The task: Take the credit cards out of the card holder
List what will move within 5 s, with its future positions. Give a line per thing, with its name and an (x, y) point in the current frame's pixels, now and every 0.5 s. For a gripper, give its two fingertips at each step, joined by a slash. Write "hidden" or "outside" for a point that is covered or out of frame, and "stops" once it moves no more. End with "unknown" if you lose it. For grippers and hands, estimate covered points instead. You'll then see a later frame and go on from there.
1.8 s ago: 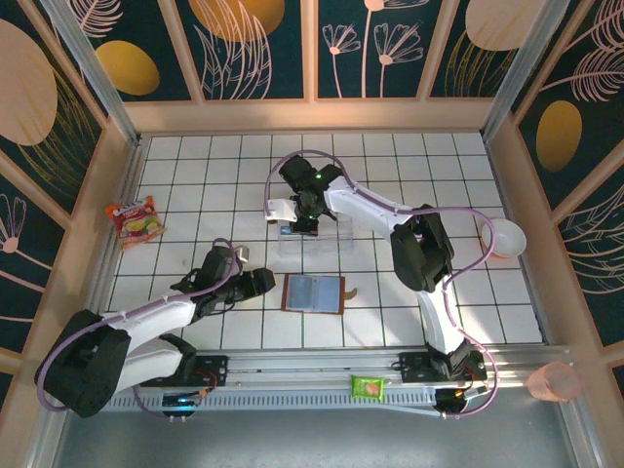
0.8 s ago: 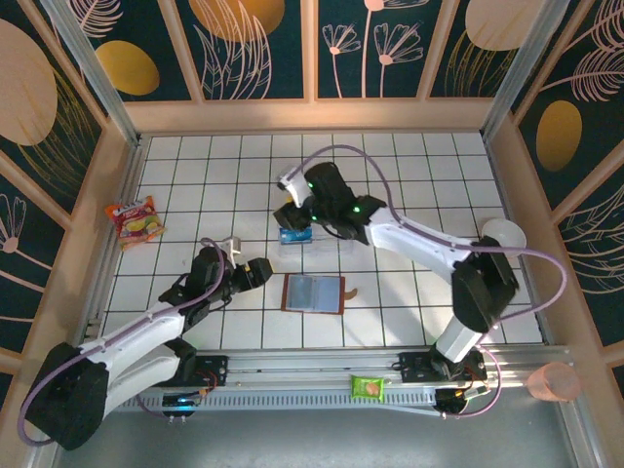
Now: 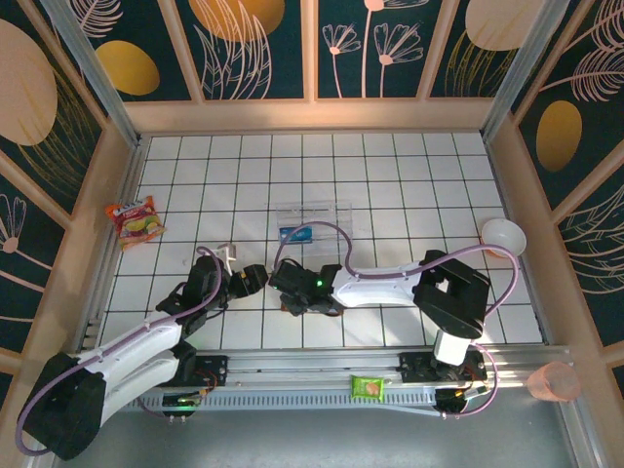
brown card holder: (314, 293) (313, 295) (308, 296) (300, 296) stops
robot's left gripper: (246, 274)/(264, 268) (250, 275)/(265, 270) (273, 284)/(277, 283) (292, 283)/(293, 283) (322, 298)/(323, 298) (282, 280)/(286, 280) (276, 287)/(280, 286) stops
robot's right gripper: (288, 297)/(298, 288) (291, 294)/(293, 292) (294, 288)/(294, 288) (293, 285)/(303, 278) (316, 268)/(323, 265) (307, 276)/(312, 274) (311, 296)/(316, 295) (290, 285)/(297, 284) (295, 290)/(302, 290) stops

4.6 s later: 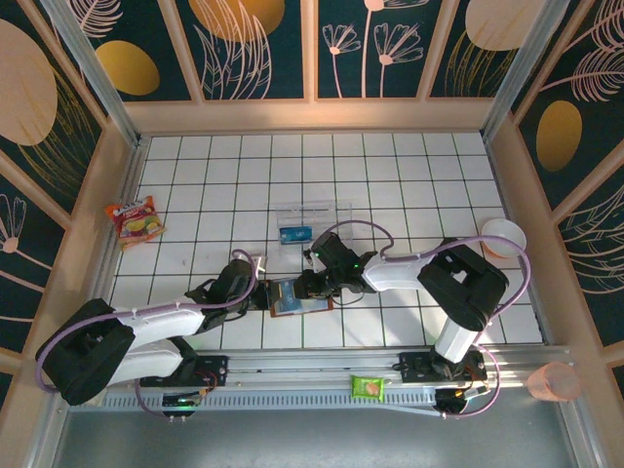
second blue credit card: (290, 294) (292, 293) (305, 290) (309, 288) (310, 287) (309, 280) (300, 246) (292, 220) (292, 219) (293, 226) (295, 233)
robot's left gripper: (277, 287)/(280, 287) (277, 286)/(279, 286) (278, 286)/(280, 286) (279, 285)/(281, 285) (281, 284)/(282, 284) (282, 285)/(283, 285) (277, 276)/(290, 276) (263, 280)/(279, 279) (258, 284)/(275, 282) stops
robot's right gripper: (294, 291)/(299, 291) (298, 289)/(298, 289) (314, 285)/(314, 285) (315, 280)/(315, 280) (307, 283)/(309, 282) (309, 283)/(309, 283) (308, 238)/(308, 238) (295, 219)/(295, 219) (298, 218)/(298, 218) (300, 225)/(300, 225) (301, 231)/(301, 224)

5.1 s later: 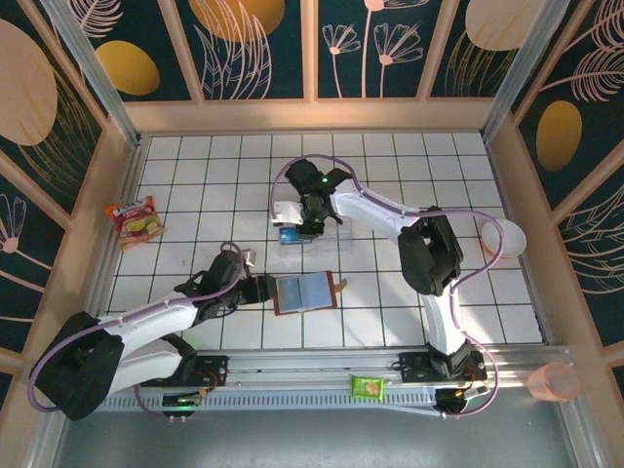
robot's left gripper: (258, 285)/(274, 283) (254, 274)/(271, 271) (243, 275)/(263, 270) (239, 278)/(258, 273) (241, 281)/(258, 276) (260, 285)/(264, 284) (286, 284)/(287, 283) (322, 285)/(325, 285) (297, 267)/(301, 267) (273, 287)/(283, 287) (273, 287)/(279, 287)
robot's right gripper: (300, 230)/(300, 222) (279, 207)/(283, 197) (288, 271)/(298, 264) (275, 297)/(286, 289) (281, 293)/(283, 292) (292, 287)/(292, 287) (294, 283)/(305, 278) (316, 271)/(326, 269) (318, 269)/(325, 268) (293, 286)/(300, 284) (295, 286)/(300, 285)

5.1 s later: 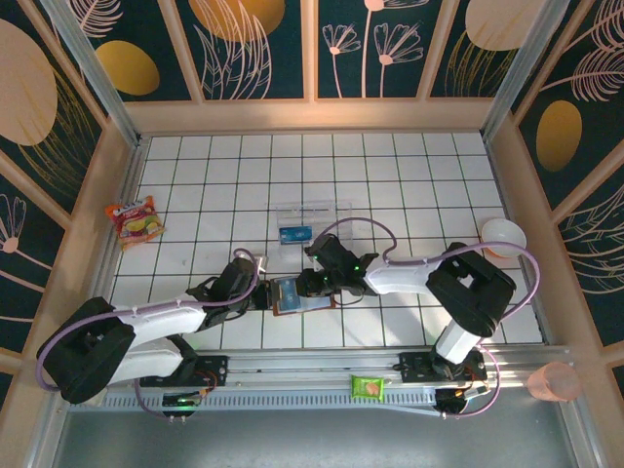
third blue credit card: (290, 294) (291, 293) (291, 293) (292, 293) (294, 292) (294, 292) (294, 292) (295, 292) (297, 291) stops
robot's left gripper: (273, 287)/(279, 287) (275, 286)/(280, 286) (276, 286)/(280, 286) (276, 285)/(279, 285) (277, 280)/(282, 280) (272, 278)/(281, 277) (270, 278)/(279, 277) (273, 279)/(278, 278) (286, 283)/(286, 283) stops

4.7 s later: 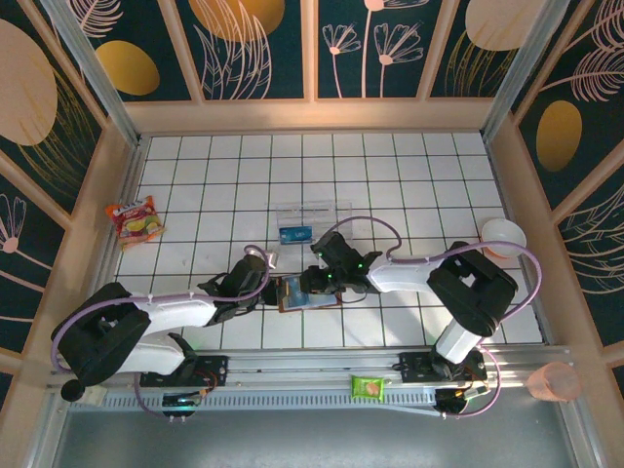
third blue credit card: (297, 291) (304, 290) (311, 290) (312, 285) (313, 280) (313, 275) (299, 241) (291, 228) (294, 232) stops
robot's left gripper: (285, 283)/(285, 283) (285, 284)/(286, 284) (286, 283)/(286, 283) (287, 282)/(287, 282) (288, 282)/(288, 282) (288, 282)/(288, 282) (274, 270)/(290, 270) (251, 281)/(278, 276) stops
robot's right gripper: (301, 282)/(308, 282) (304, 284)/(304, 284) (319, 282)/(319, 282) (321, 276)/(321, 276) (314, 280)/(317, 280) (314, 275)/(314, 275) (308, 234)/(308, 234) (288, 221)/(288, 221) (292, 224)/(292, 224) stops

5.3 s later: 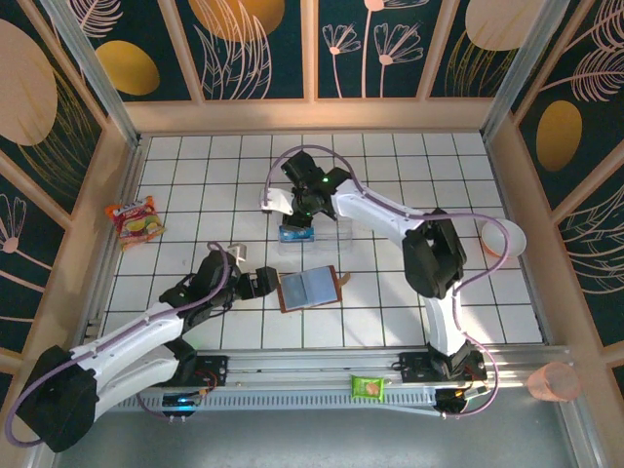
robot's left gripper: (247, 279)/(274, 273) (246, 277)/(270, 269) (240, 275)/(262, 267) (240, 276)/(261, 268) (249, 281)/(263, 277) (273, 286)/(276, 285) (280, 287)/(280, 287) (280, 286)/(280, 286) (281, 285)/(281, 285) (284, 283)/(284, 283) (283, 281)/(284, 281)
robot's right gripper: (284, 219)/(285, 209) (287, 219)/(295, 211) (282, 279)/(293, 271) (282, 294)/(292, 285) (285, 289)/(285, 289) (291, 282)/(291, 282) (296, 282)/(300, 282) (327, 280)/(340, 280) (295, 289)/(300, 287) (329, 295)/(334, 294) (303, 279)/(309, 277)

